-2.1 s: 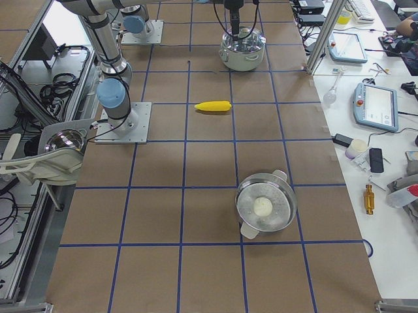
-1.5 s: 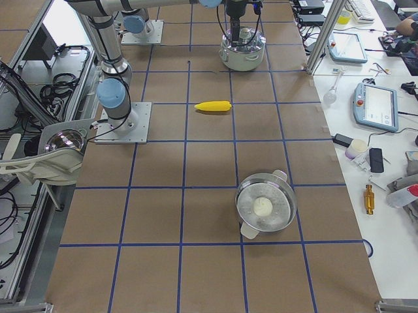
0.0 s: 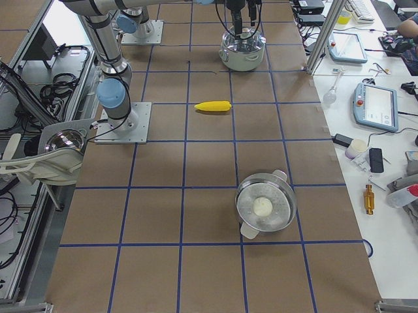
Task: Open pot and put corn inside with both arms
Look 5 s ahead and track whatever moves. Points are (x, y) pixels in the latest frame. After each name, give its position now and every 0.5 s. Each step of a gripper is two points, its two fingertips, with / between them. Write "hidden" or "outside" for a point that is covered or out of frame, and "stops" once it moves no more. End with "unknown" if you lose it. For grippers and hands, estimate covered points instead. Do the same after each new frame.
glass pot lid: (244, 38) (244, 38) (244, 39) (244, 39) (245, 37) (244, 26) (241, 12) (235, 8) (232, 13) (229, 16) (228, 19)
robot's left gripper: (250, 17)/(252, 26) (247, 26)/(249, 34) (244, 28)/(246, 37) (244, 31)/(245, 37) (245, 31)/(246, 35) (245, 19)/(246, 23) outside/(241, 2) outside/(235, 3) (232, 8)/(232, 12) (229, 12)/(229, 15) (228, 14)/(228, 17)
robot's right gripper: (235, 25)/(238, 39) (235, 25)/(238, 38) (235, 25)/(238, 38) (235, 25)/(238, 38) (235, 25)/(238, 39) (235, 26)/(237, 39) (235, 26)/(236, 40) (237, 29)/(237, 42) (238, 30)/(238, 44) (238, 31)/(238, 45) (238, 34)/(237, 47)

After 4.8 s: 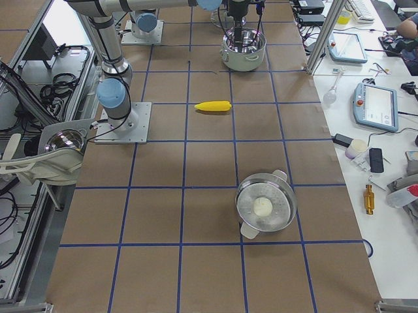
yellow corn cob: (214, 106) (214, 106) (214, 106) (214, 106) (214, 106) (214, 106) (214, 106) (218, 104) (225, 98) (246, 66) (246, 55)
robot's left gripper: (228, 14)/(228, 17) (228, 14)/(228, 17) (228, 13)/(228, 17) (229, 4)/(228, 9) outside outside outside outside outside stops
robot's right gripper: (238, 32)/(237, 46) (239, 36)/(238, 49) (239, 37)/(239, 50) (243, 42)/(243, 55) (237, 69)/(237, 82) (219, 94)/(218, 106) (212, 100)/(211, 111) (211, 105)/(211, 112) (222, 99)/(222, 104) (243, 68)/(243, 73) (246, 42)/(246, 46)

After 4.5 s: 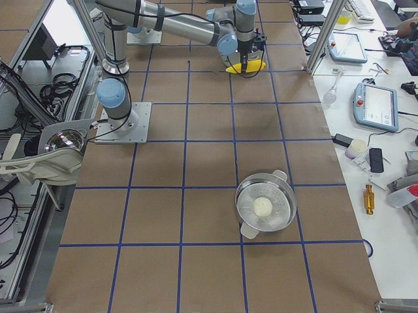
yellow corn cob: (246, 67) (246, 55) (245, 44) (245, 40) (244, 43) (244, 46) stops
robot's right gripper: (243, 68)/(243, 73) (246, 42)/(246, 46) (243, 39)/(243, 43) (240, 39)/(240, 46) (239, 27)/(241, 38) (238, 24)/(239, 36) (233, 26)/(233, 38) stops

